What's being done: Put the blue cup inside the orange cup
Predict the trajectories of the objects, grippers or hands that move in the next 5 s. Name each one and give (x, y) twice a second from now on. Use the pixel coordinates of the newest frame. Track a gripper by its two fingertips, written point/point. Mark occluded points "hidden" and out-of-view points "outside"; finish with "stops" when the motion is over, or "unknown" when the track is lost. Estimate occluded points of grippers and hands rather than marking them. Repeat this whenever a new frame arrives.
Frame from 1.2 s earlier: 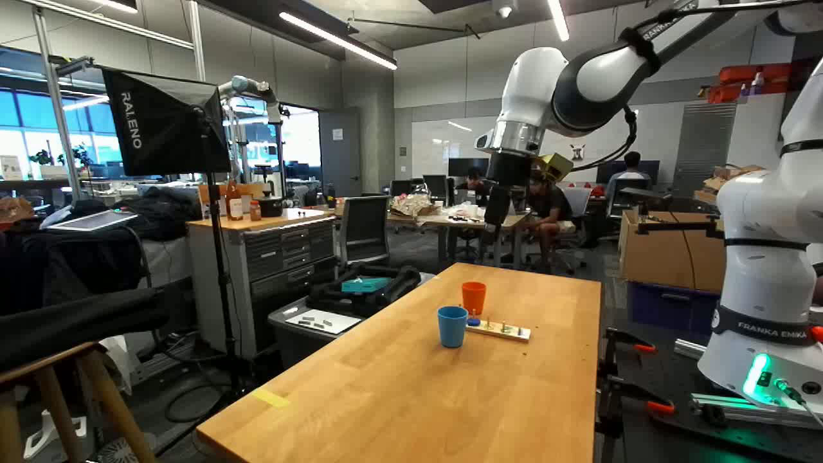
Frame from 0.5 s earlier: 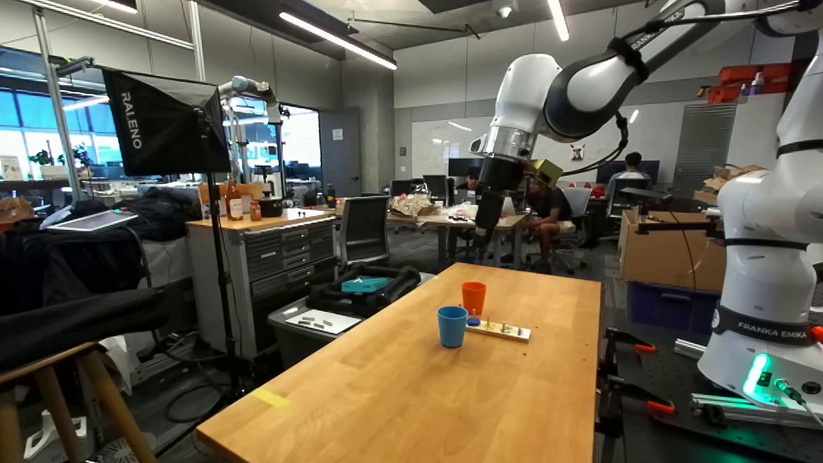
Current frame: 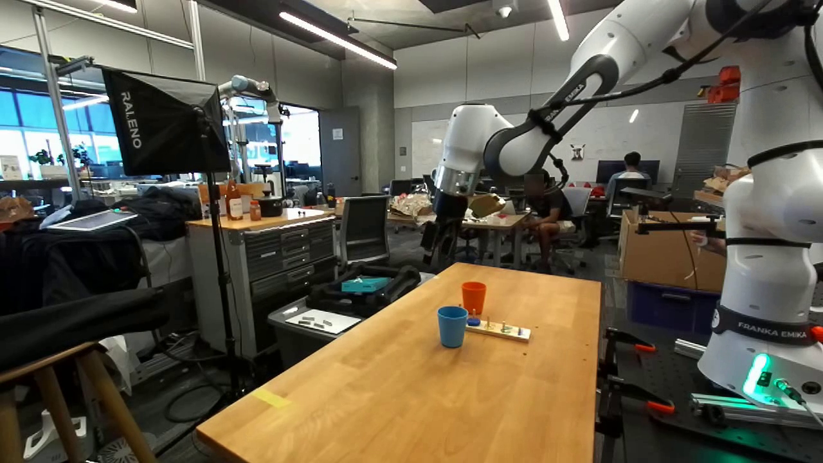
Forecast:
blue cup: (453, 327) (453, 327) (453, 327) (453, 327) (453, 327) (453, 327) (453, 327) (448, 321) (445, 300) (447, 272) (458, 260)
gripper: (444, 254)/(428, 264) (443, 279)/(427, 293) (455, 289)/(440, 306) (463, 305)/(448, 324) (461, 315)/(447, 335) (454, 312)/(439, 331) (452, 328)/(446, 336) (445, 328)/(444, 329) (426, 301)/(425, 301) (428, 269)/(427, 270) (449, 257)/(448, 258)

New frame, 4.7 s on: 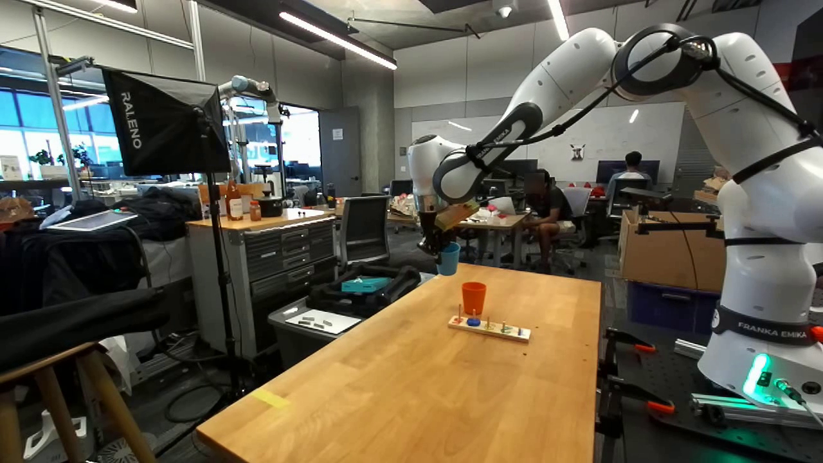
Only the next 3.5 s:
blue cup: (447, 258) (467, 261) (477, 267) (478, 276) (475, 286) (473, 292) stops
gripper: (439, 263)/(438, 263) (458, 260)/(457, 261) (473, 274)/(472, 275) (468, 271)/(467, 272) (466, 273)/(465, 274) (467, 269)/(453, 279) (442, 265)/(421, 272) (428, 252)/(409, 257)

